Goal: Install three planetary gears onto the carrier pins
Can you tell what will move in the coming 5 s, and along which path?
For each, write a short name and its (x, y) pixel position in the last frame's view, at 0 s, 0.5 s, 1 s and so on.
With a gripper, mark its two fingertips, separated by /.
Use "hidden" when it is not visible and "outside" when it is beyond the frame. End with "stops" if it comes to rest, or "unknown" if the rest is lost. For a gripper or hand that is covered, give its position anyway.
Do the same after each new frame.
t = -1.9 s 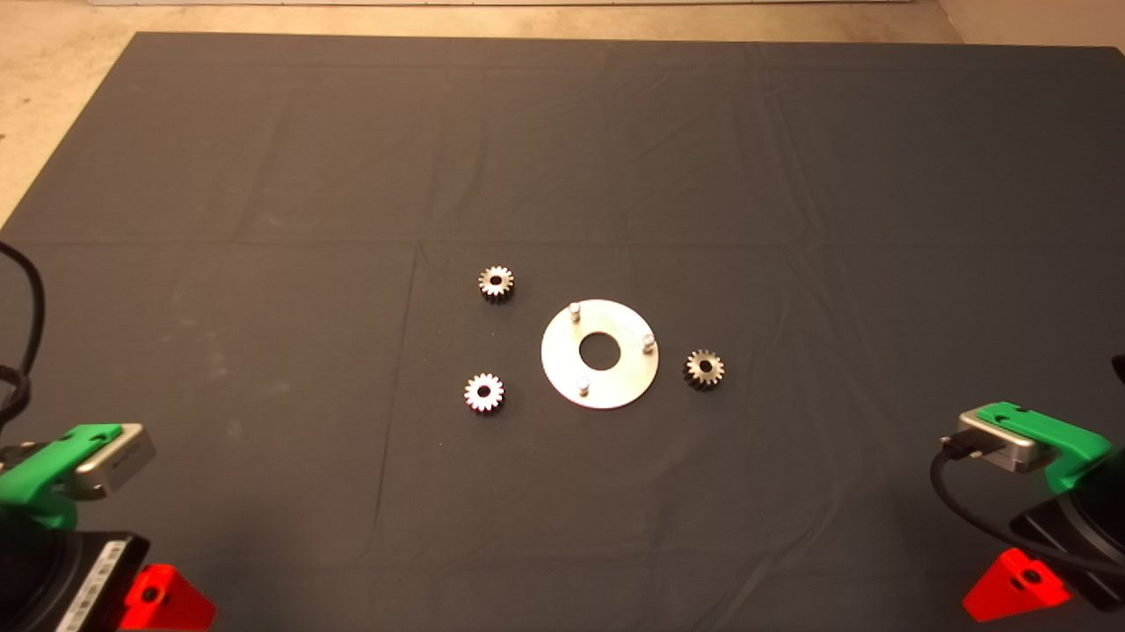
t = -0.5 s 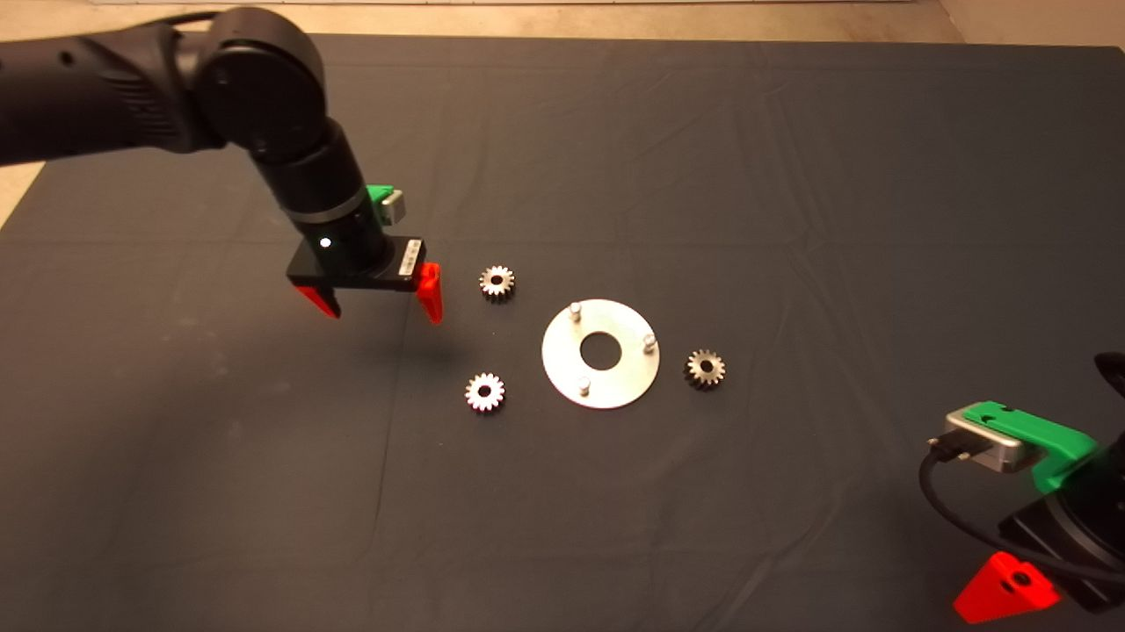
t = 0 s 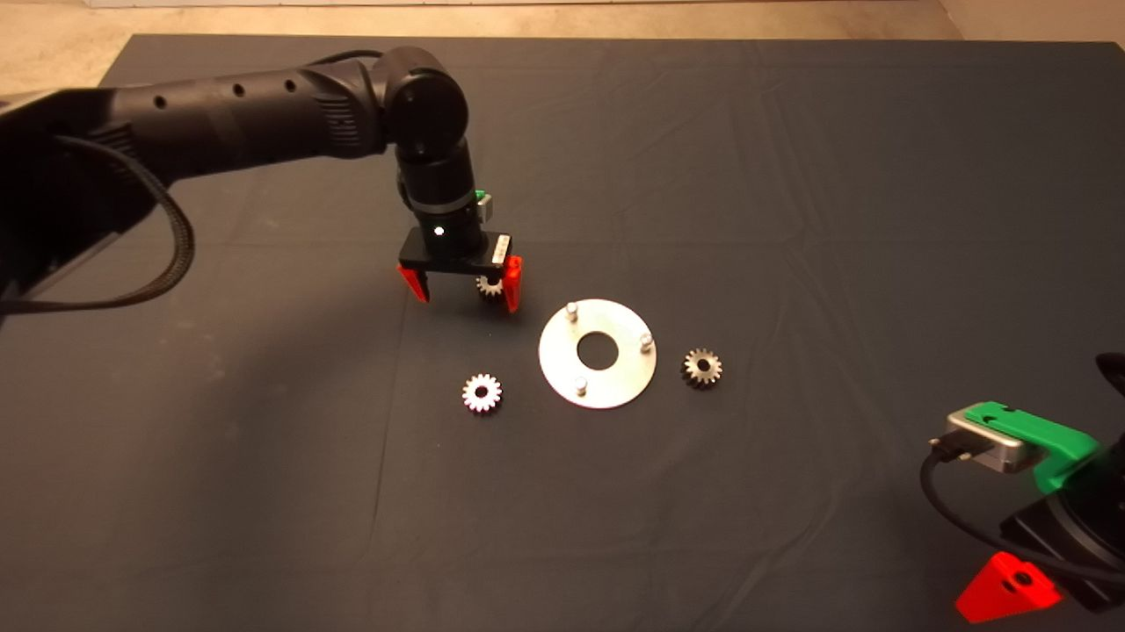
robot's left gripper: (432, 299)/(506, 301) (436, 295)/(506, 295) (452, 288)/(521, 289) (458, 280)/(526, 282) (461, 280)/(525, 282) (467, 280)/(522, 283) (474, 283)/(523, 285) (479, 286)/(523, 288) (490, 289)/(528, 291) stops

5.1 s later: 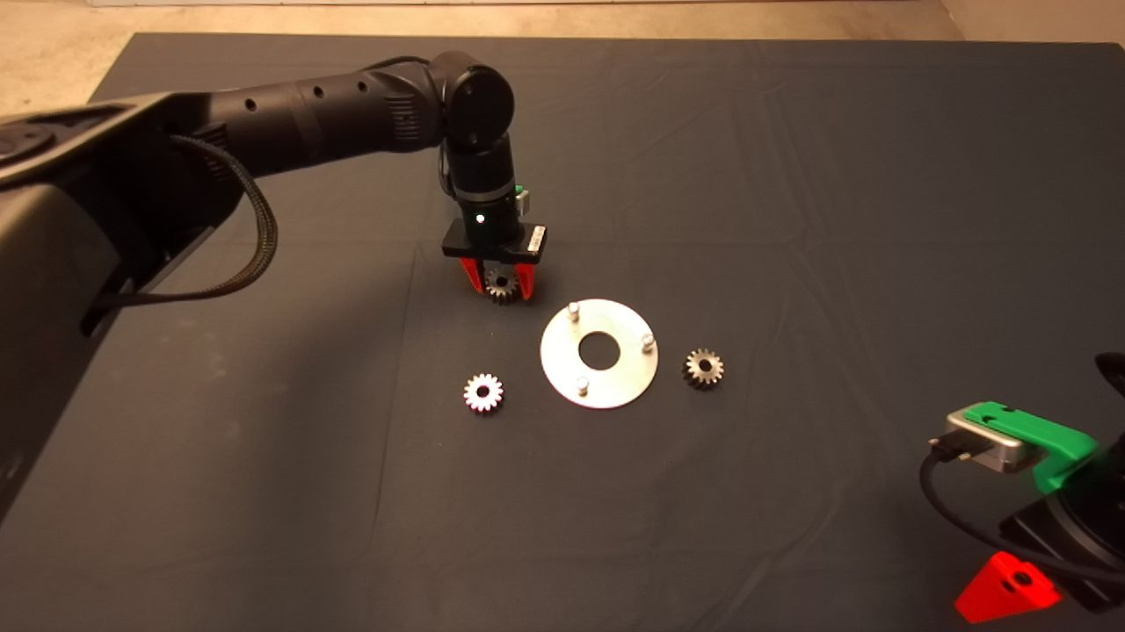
small steel gear: (501, 284) (502, 286) (501, 286) (501, 287) (500, 288) (495, 289) (496, 292) (529, 294) (549, 298) (560, 297) (564, 298)
robot's left gripper: (491, 288)/(525, 290) (493, 287)/(520, 288) (493, 292)/(519, 292) (493, 292)/(518, 292) (492, 292)/(515, 292) (488, 294)/(509, 294) (490, 294)/(511, 296) (524, 303)/(546, 308) (544, 304)/(566, 308) (556, 298)/(578, 301) (559, 301)/(581, 303)

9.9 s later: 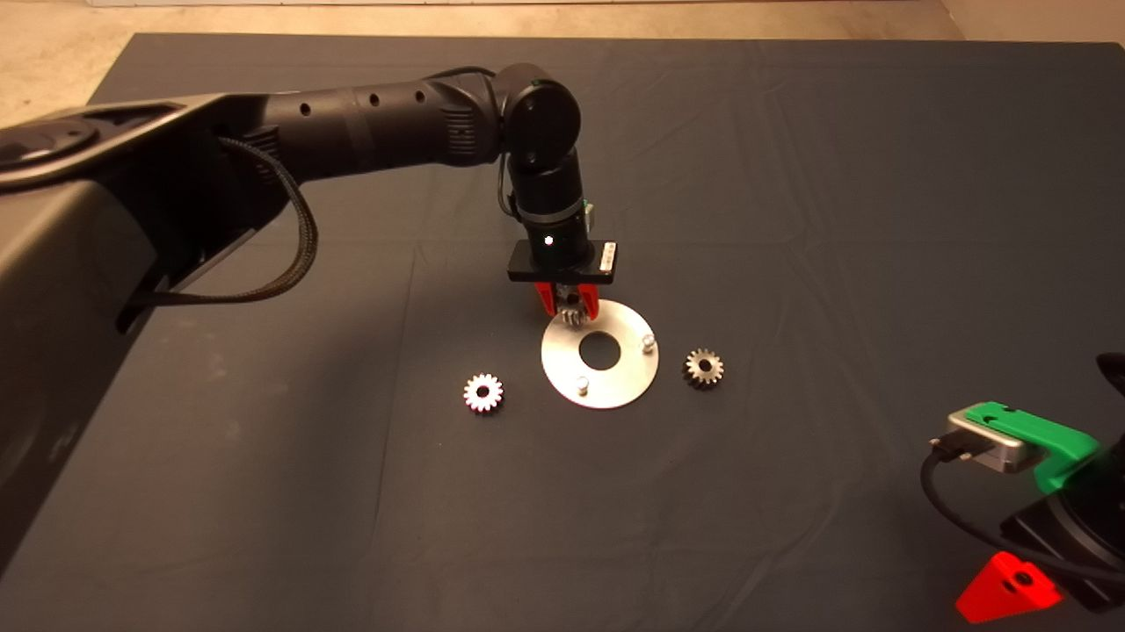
robot's left gripper: (565, 310)/(588, 310) (561, 310)/(591, 310) (559, 322)/(598, 325) (459, 346)/(509, 350) (441, 346)/(500, 346) (450, 345)/(519, 350) (438, 362)/(516, 376) (447, 369)/(528, 382) (451, 368)/(530, 377) (451, 373)/(530, 382) (453, 385)/(529, 394)

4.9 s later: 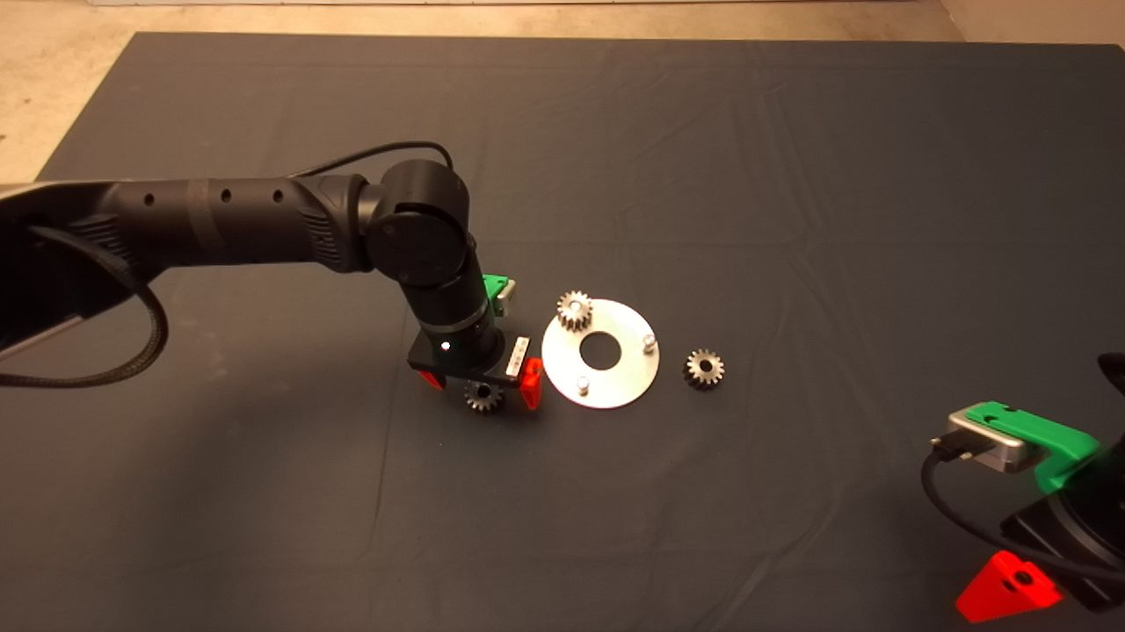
small steel gear: (483, 393) (483, 393) (483, 393) (483, 393) (483, 393) (482, 394) (481, 395) (481, 395) (485, 393) (489, 392) (502, 380)
robot's left gripper: (453, 386)/(530, 395) (452, 378)/(523, 386) (457, 380)/(518, 387) (461, 388)/(515, 395) (466, 389)/(512, 394) (468, 396)/(510, 401) (471, 397)/(509, 401) (473, 395)/(503, 398) (473, 393)/(501, 397) (482, 394)/(507, 398) (492, 390)/(518, 394)

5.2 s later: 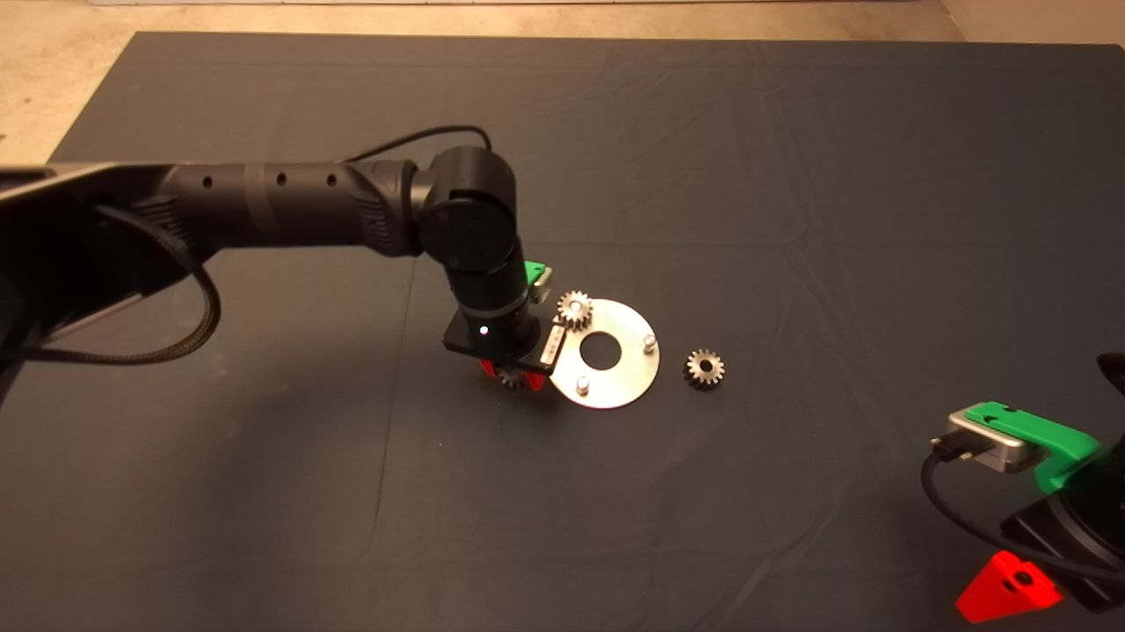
small steel gear: (512, 372) (539, 374) (554, 377) (565, 374) (571, 377) (574, 381) (580, 381) (585, 382) (584, 381) (575, 381) (575, 386)
robot's left gripper: (510, 373)/(537, 378) (536, 375)/(564, 383) (549, 378)/(577, 385) (561, 372)/(589, 378) (564, 377)/(592, 381) (564, 380)/(593, 383) (573, 382)/(602, 386) (578, 379)/(606, 382) (575, 378)/(603, 381) (567, 377)/(595, 381) (568, 384)/(596, 388)

